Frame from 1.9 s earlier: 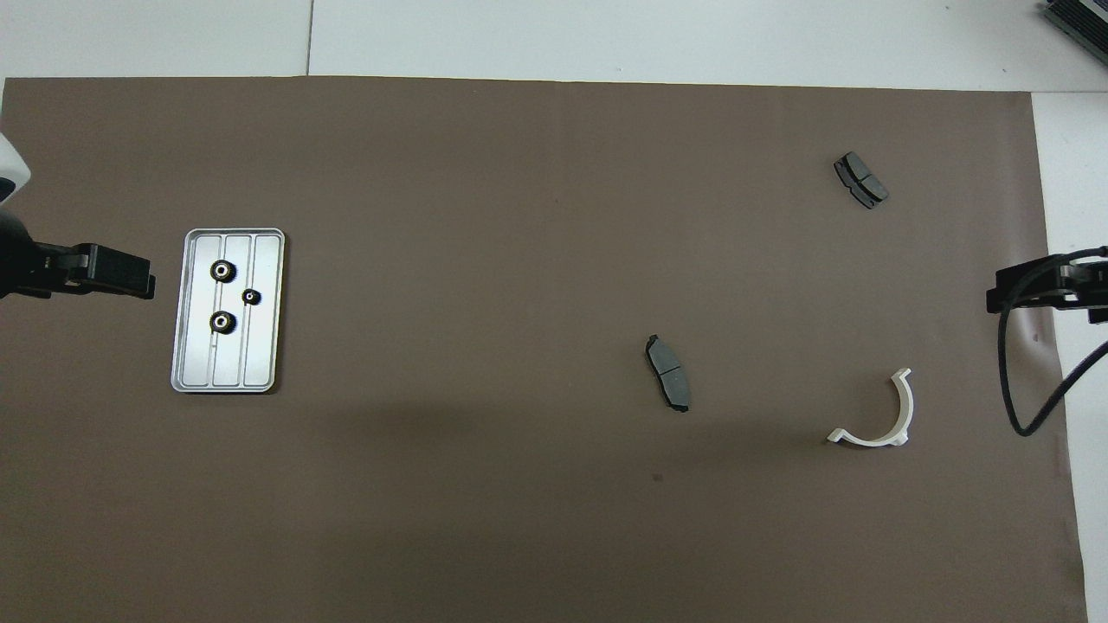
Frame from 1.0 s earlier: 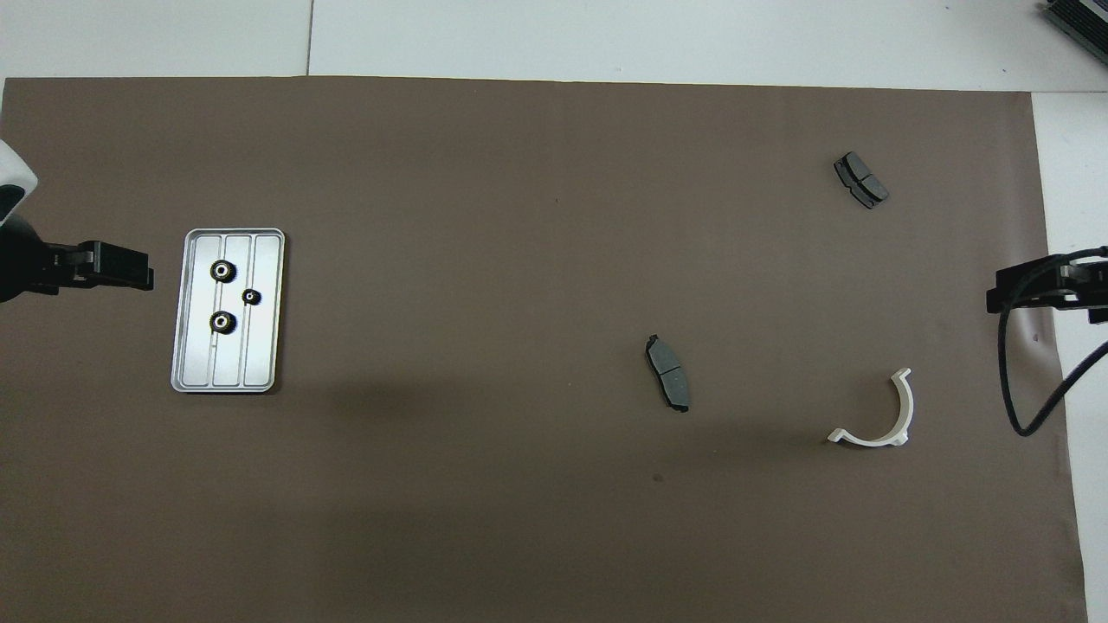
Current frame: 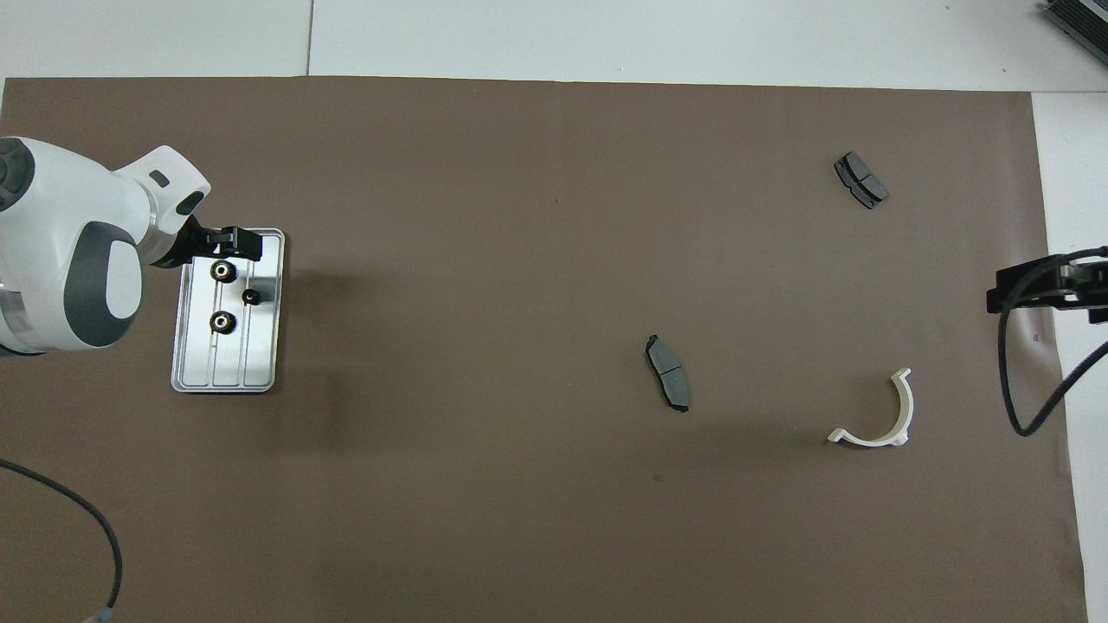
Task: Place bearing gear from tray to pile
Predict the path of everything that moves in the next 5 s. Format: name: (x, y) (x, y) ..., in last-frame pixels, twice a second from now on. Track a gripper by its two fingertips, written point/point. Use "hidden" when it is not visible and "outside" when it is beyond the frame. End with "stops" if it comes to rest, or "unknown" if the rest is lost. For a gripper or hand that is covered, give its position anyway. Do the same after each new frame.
black bearing gear: (223, 272) (223, 272) (223, 272) (223, 272) (226, 269) (233, 250) (366, 240) (535, 296) (530, 319) (528, 332) (528, 332)
robot's left gripper: (253, 252)/(190, 254) (245, 270)/(197, 271) (243, 267)/(201, 269) (237, 269)/(203, 271) (232, 268)/(210, 269) (236, 254)/(214, 255) (358, 249)/(336, 253) (517, 308)/(495, 313) (548, 320)/(507, 329) (414, 251)/(352, 268) (273, 261)/(210, 258)
robot's right gripper: (1092, 311)/(996, 301) (1092, 311)/(996, 301) (1092, 311)/(996, 301) (1092, 311)/(996, 301) (1092, 311)/(996, 301) (1092, 311)/(996, 301) (1092, 311)/(996, 301) (1092, 311)/(996, 301) (1092, 311)/(997, 301) (934, 274)/(848, 273) (720, 274)/(648, 269)

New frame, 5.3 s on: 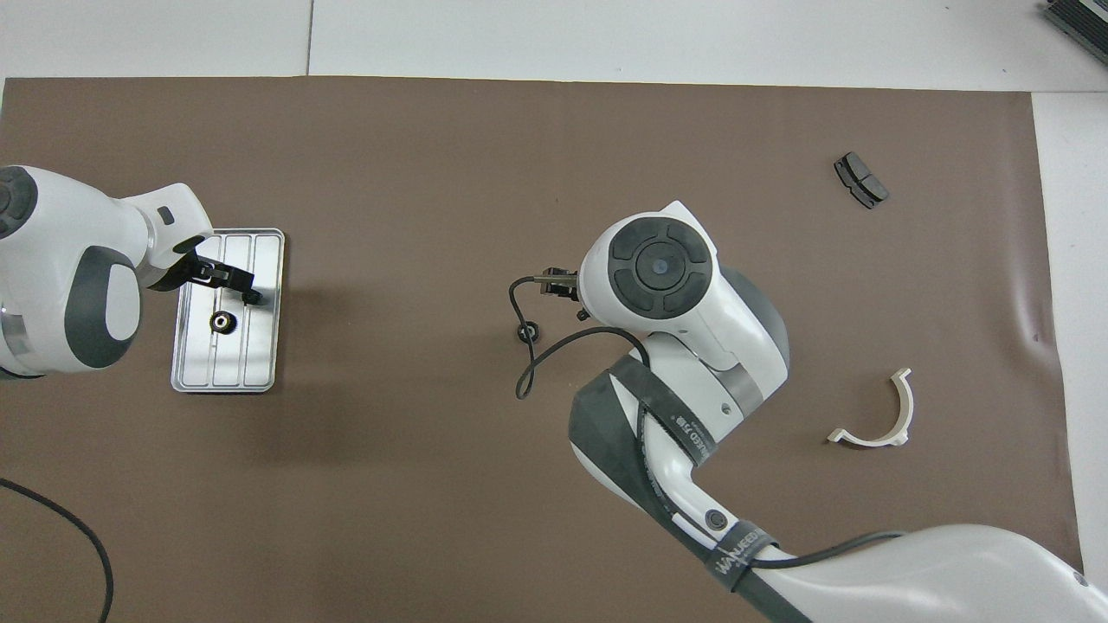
black bearing gear: (528, 332) hidden hidden hidden hidden hidden (662, 248) (818, 262) (840, 277) stops
small black bearing gear: (251, 296) (251, 296) (251, 296) (256, 299) (249, 284) (298, 269) (450, 292) (543, 341) (508, 347) stops
robot's left gripper: (245, 281)/(191, 268) (254, 297)/(217, 285) (265, 304)/(232, 293) (257, 302)/(243, 297) (250, 290)/(236, 285) (292, 272)/(277, 271) (431, 302)/(416, 305) (516, 344)/(495, 346) (516, 327)/(455, 336) (312, 265)/(256, 271) (258, 302)/(205, 305)
robot's right gripper: (641, 295)/(573, 287) (578, 324)/(516, 318) (561, 334)/(502, 329) (549, 341)/(511, 339) (540, 340)/(521, 339) (559, 312)/(540, 310) (708, 254)/(687, 252) (834, 265)/(815, 268) (861, 281)/(844, 284) (865, 285)/(836, 289) (846, 255)/(784, 260)

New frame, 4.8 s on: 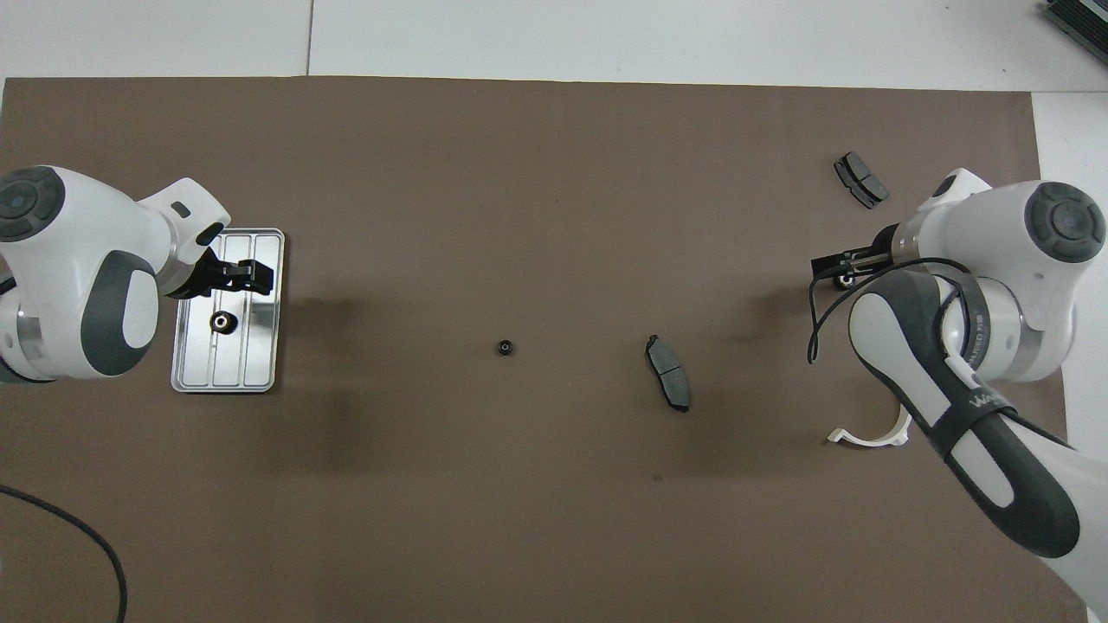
small black bearing gear: (504, 348) (504, 348) (504, 348) hidden hidden hidden hidden hidden hidden hidden (712, 216)
black bearing gear: (222, 322) (222, 322) (222, 322) (222, 322) (232, 317) (230, 311) (226, 266) (263, 255) (280, 251) (328, 257) (499, 314)
robot's left gripper: (264, 284)/(210, 286) (246, 320)/(193, 326) (252, 319)/(201, 328) (244, 318)/(212, 324) (239, 316)/(216, 320) (236, 310)/(213, 315) (231, 272)/(207, 275) (278, 260)/(253, 265) (281, 260)/(257, 265) (324, 265)/(300, 269) (480, 317)/(456, 318)
robot's right gripper: (879, 259)/(820, 268) (720, 281)/(655, 278) (596, 329)/(530, 326) (547, 350)/(489, 348) (527, 346)/(489, 345) (523, 346)/(493, 345) (519, 347)/(497, 346) (519, 350)/(496, 349) (516, 349)/(501, 349) (566, 295)/(550, 292) (724, 229)/(708, 227)

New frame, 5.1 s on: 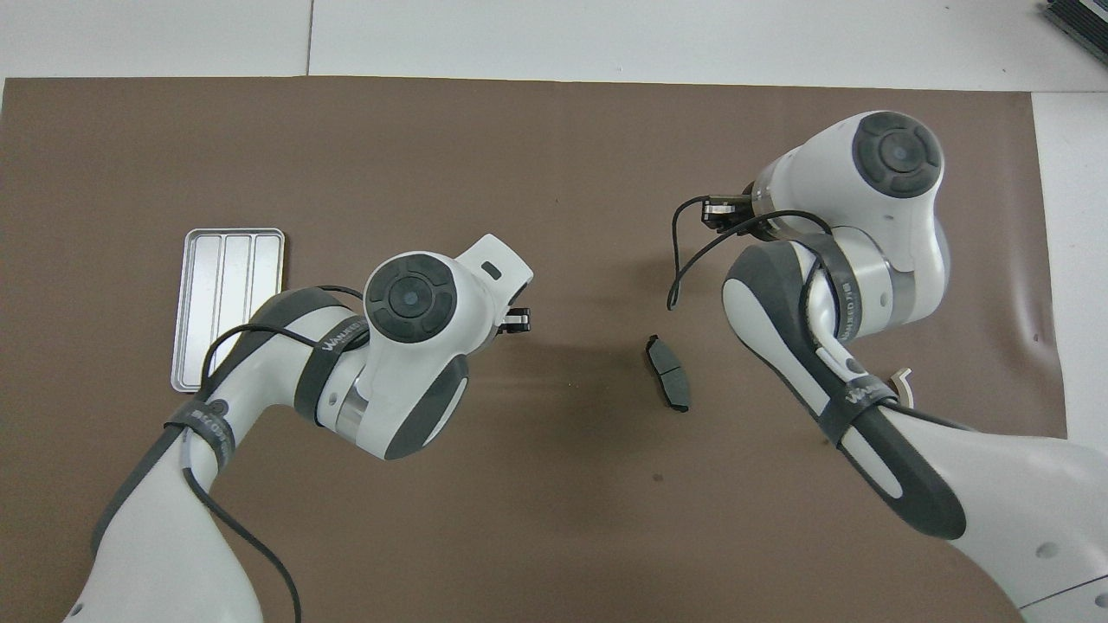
small black bearing gear: (712, 216) (772, 223) (770, 223) (770, 223) hidden (770, 223) stops
black bearing gear: (519, 320) (549, 331) (512, 334) (512, 334) (512, 334) (512, 334) hidden hidden hidden hidden hidden
robot's left gripper: (494, 321)/(470, 322) (529, 331)/(502, 331) (494, 276)/(431, 284) (219, 254)/(136, 265) (133, 264)/(44, 272) (142, 261)/(53, 267) (155, 261)/(66, 266) stops
robot's right gripper: (738, 226)/(722, 225) (789, 228)/(774, 227) (781, 227)/(767, 226) (798, 219)/(747, 216) (742, 237)/(678, 231) (601, 304)/(534, 294) (552, 340)/(492, 337) (547, 336)/(488, 335) (539, 330)/(487, 333) (535, 334)/(496, 337) (531, 333)/(497, 335)

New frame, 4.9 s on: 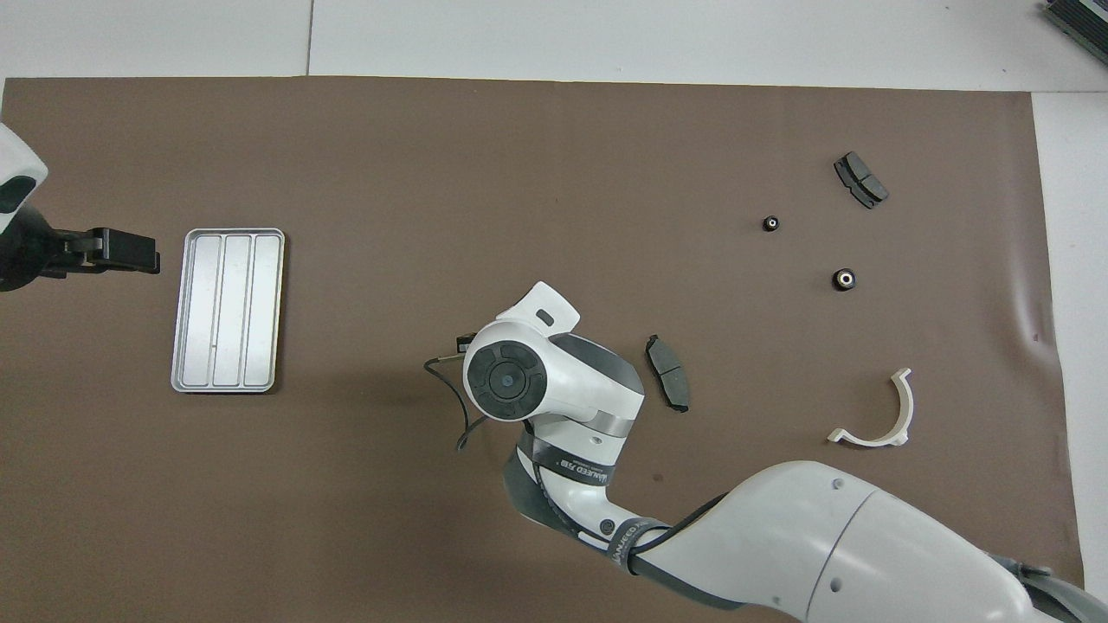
black bearing gear: hidden hidden hidden (601, 263) (734, 253) (784, 292) (785, 308) stops
robot's right gripper: (532, 333)/(496, 335) (525, 331)/(503, 333) (535, 318)/(513, 319) (633, 270)/(608, 270) (783, 249)/(758, 252) (808, 291)/(785, 295) (813, 301)/(780, 307) (869, 258)/(803, 261) (997, 247)/(914, 242) (1105, 304)/(1009, 292) (1089, 314)/(995, 303)

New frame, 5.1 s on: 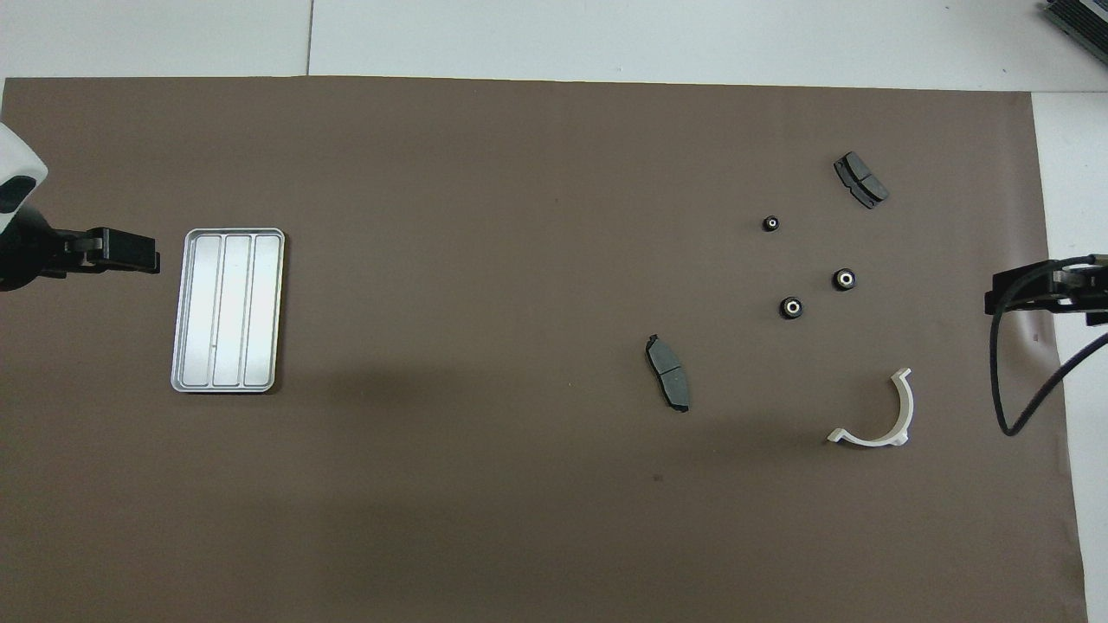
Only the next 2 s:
robot's right gripper: (1089, 313)/(995, 303) (1086, 313)/(991, 303) (1066, 312)/(972, 305) (1067, 315)/(974, 304) unknown

